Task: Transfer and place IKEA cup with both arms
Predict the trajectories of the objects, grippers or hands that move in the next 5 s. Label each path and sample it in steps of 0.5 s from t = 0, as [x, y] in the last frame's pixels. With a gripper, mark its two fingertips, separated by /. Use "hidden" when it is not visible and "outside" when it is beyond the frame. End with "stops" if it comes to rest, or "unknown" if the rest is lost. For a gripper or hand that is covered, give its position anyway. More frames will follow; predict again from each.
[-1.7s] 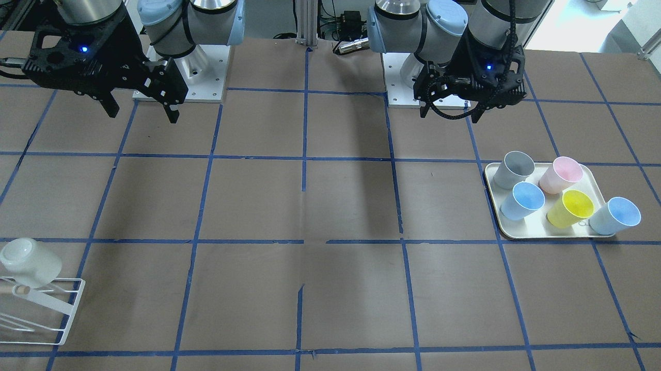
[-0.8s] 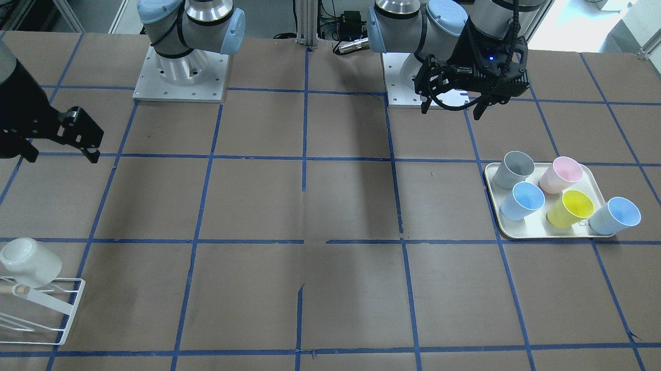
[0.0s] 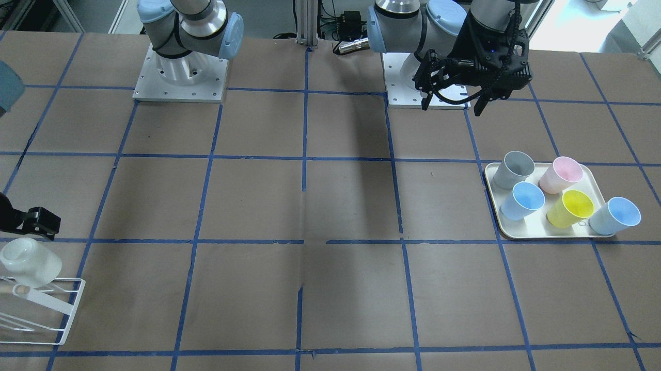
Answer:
white plastic cup: [31, 262] [31, 263] [31, 265] [31, 266] [31, 265] [24, 249] [49, 215] [124, 174] [218, 135] [271, 98] [323, 60]
robot's left gripper: [474, 113]/[427, 107] [474, 114]/[427, 108] [474, 111]/[427, 105] [477, 112]/[430, 107] [483, 116]/[436, 109] [457, 119]/[413, 106] [424, 114]/[384, 91] [417, 112]/[386, 81] [414, 108]/[395, 72] [400, 97]/[390, 53] [401, 85]/[395, 28]
robot's right gripper: [55, 235]/outside [55, 247]/[1, 250] [56, 252]/[6, 255] [53, 252]/[7, 254] [47, 250]/[11, 253] [37, 236]/outside [52, 197]/[11, 200] [134, 157]/[103, 166] [219, 116]/[206, 131] [267, 83]/[265, 99] [315, 37]/[313, 59]

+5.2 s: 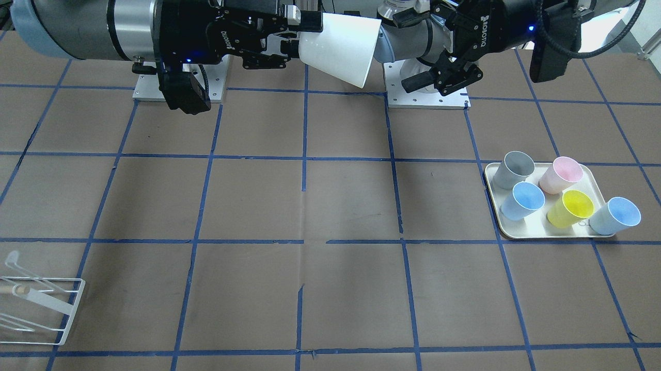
white plastic cup: [341, 47] [342, 48] [343, 49] [343, 49] [343, 49] [346, 44] [362, 53] [396, 84] [447, 113] [505, 142] [562, 170]
robot's left gripper: [404, 83]/[397, 23] [410, 59]/outside [402, 50]/outside [389, 47]/outside [370, 38]/outside [356, 15]/[354, 5] [356, 7]/[355, 3] [388, 44]/[388, 42] [448, 115]/[447, 114] [500, 152]/[499, 151] [546, 162]/[545, 161]
robot's right gripper: [323, 29]/[321, 52] [326, 27]/[324, 51] [326, 29]/[323, 52] [325, 31]/[323, 53] [325, 33]/[323, 55] [326, 32]/[323, 54] [322, 27]/[318, 56] [317, 27]/[311, 60] [315, 31]/[301, 63] [280, 74]/[249, 93] [210, 124]/[164, 130]

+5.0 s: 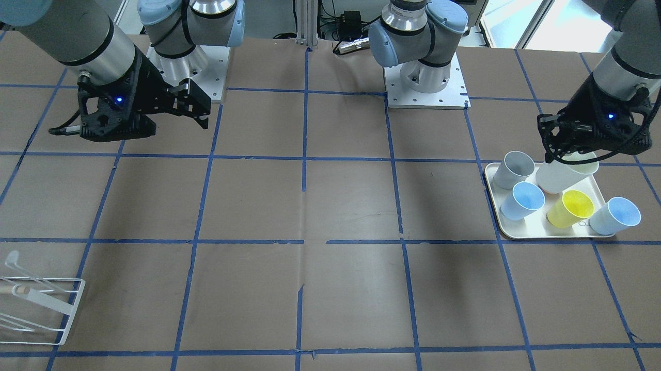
white plastic cup: [566, 172] [597, 158] [627, 146] [622, 153] [617, 160] [613, 167] [609, 171] [605, 175] [601, 179] [597, 181] [593, 178]
robot's left gripper: [550, 160]/[548, 160] [603, 144]/[601, 144] [616, 137]/[615, 136] [607, 145]/[606, 145] [607, 154]/[606, 154] [602, 159]/[601, 159] [597, 163]/[596, 163] [596, 169]/[595, 169] [591, 174]/[590, 173] [589, 174]/[583, 173] [602, 169]/[579, 162]
robot's right gripper: [204, 126]/[157, 132] [158, 154]/[101, 153] [153, 164]/[95, 163] [166, 163]/[109, 159] [196, 161]/[142, 156] stops

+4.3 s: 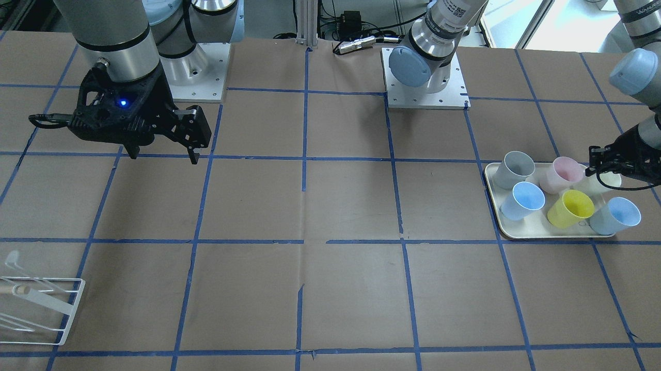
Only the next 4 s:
robot's left gripper: [588, 174]/[586, 174] [598, 172]/[578, 166] [612, 159]/[588, 153] [622, 137]/[595, 131] [601, 123]/[572, 118] [549, 124]/[515, 120] [510, 113]/[464, 109] [471, 109]/[424, 103] [473, 110]/[426, 105]
robot's right gripper: [197, 161]/[143, 157] [197, 160]/[143, 156] [197, 160]/[143, 156] [197, 160]/[143, 156] [196, 161]/[142, 157] [197, 160]/[142, 156] [196, 160]/[142, 155] [207, 157]/[154, 155] [211, 154]/[158, 153]

